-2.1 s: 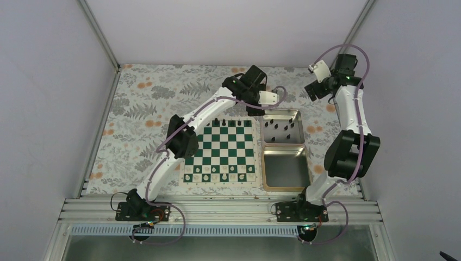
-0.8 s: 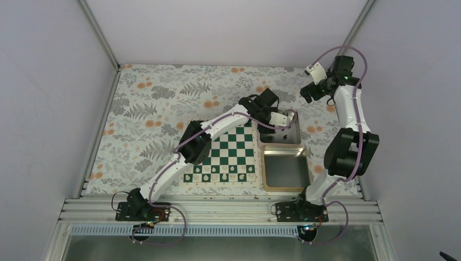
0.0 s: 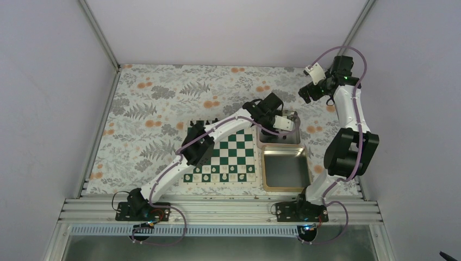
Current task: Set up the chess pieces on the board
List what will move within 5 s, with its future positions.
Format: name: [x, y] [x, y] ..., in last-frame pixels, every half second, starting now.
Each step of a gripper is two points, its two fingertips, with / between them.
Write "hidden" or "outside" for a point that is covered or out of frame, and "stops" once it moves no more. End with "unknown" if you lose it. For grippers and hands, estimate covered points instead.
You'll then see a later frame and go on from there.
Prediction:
robot's left gripper: [281, 122]/[279, 135] [283, 120]/[280, 134] [276, 73]/[276, 95] [194, 49]/[206, 69] [162, 40]/[180, 55] [162, 43]/[180, 57] [164, 44]/[182, 58] [165, 47]/[183, 60] [167, 47]/[184, 61] [167, 48]/[184, 62] [160, 49]/[178, 63]
robot's right gripper: [299, 93]/[317, 82] [299, 94]/[317, 83] [297, 105]/[311, 90] [278, 124]/[283, 108] [261, 128]/[264, 114] [261, 126]/[263, 115] [263, 123]/[264, 116] [261, 123]/[263, 118] [262, 126]/[263, 121] [263, 124]/[264, 122] [250, 109]/[250, 107]

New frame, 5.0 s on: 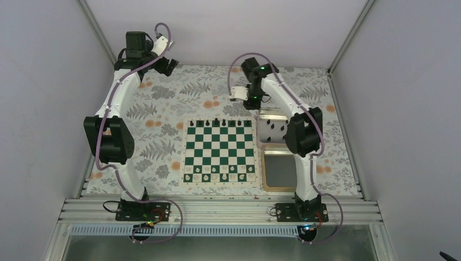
robot's left gripper: [160, 49]/[178, 63] [154, 64]/[171, 76] [154, 68]/[171, 80] [154, 71]/[170, 82] [154, 70]/[171, 82] [155, 72]/[171, 83] [154, 72]/[171, 83] stops
robot's right gripper: [248, 109]/[248, 107] [205, 122]/[205, 120] [192, 133]/[191, 132] [189, 134]/[188, 133] [191, 131]/[191, 130] [192, 131]/[191, 129] [192, 131]/[192, 129] [192, 132]/[191, 129] [195, 128]/[193, 119] [257, 106]/[259, 97] [269, 120]/[272, 113]

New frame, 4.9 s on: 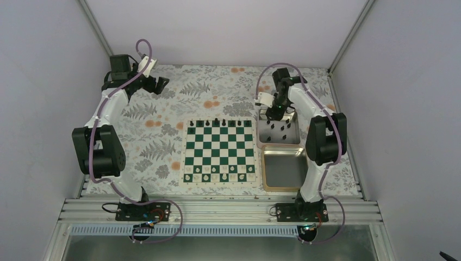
robot's left gripper: [151, 70]/[168, 80] [150, 70]/[168, 80] [151, 72]/[168, 82] [151, 73]/[169, 83] [152, 73]/[169, 83] [152, 74]/[169, 84] [152, 76]/[169, 86] [153, 79]/[170, 89] stops
robot's right gripper: [269, 119]/[272, 112] [268, 122]/[270, 117] [269, 122]/[270, 118] [269, 123]/[271, 120] [270, 121]/[270, 120] [246, 112]/[246, 110] [212, 124]/[211, 123] [203, 132]/[202, 131] stops

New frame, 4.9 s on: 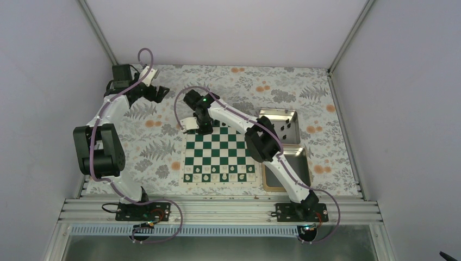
robot's right gripper: [201, 133]/[200, 131] [201, 132]/[201, 131] [201, 132]/[201, 131] [201, 130]/[201, 129] [201, 130]/[201, 128] [201, 129]/[201, 125] [243, 102]/[245, 90] [270, 123]/[274, 113] [273, 127]/[277, 119] [273, 127]/[275, 122] [273, 125]/[274, 124]

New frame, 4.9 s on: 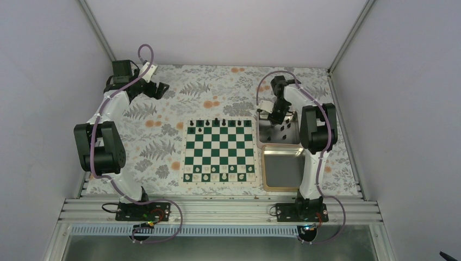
black pawn: [272, 125] hidden hidden hidden hidden hidden [207, 130] stops
robot's right gripper: [273, 125]/[274, 123] [269, 113]/[269, 112] [224, 114]/[224, 113] [209, 132]/[209, 131] [208, 131]/[207, 130] [208, 130]/[208, 128] [209, 128]/[207, 120] [266, 93]/[270, 83] [281, 120]/[285, 113] [282, 129]/[286, 122] [282, 130]/[285, 126]

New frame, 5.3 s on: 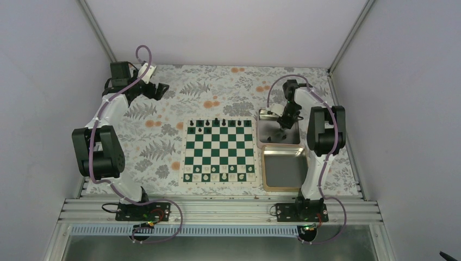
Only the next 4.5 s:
black pawn: [282, 128] hidden hidden hidden hidden [215, 131] stops
robot's right gripper: [283, 129]/[284, 128] [261, 108]/[262, 107] [222, 124]/[222, 123] [217, 130]/[217, 129] [216, 130]/[216, 129] [217, 131]/[216, 125] [266, 104]/[271, 93] [286, 121]/[291, 113] [287, 122]/[291, 116] [287, 123]/[289, 120]

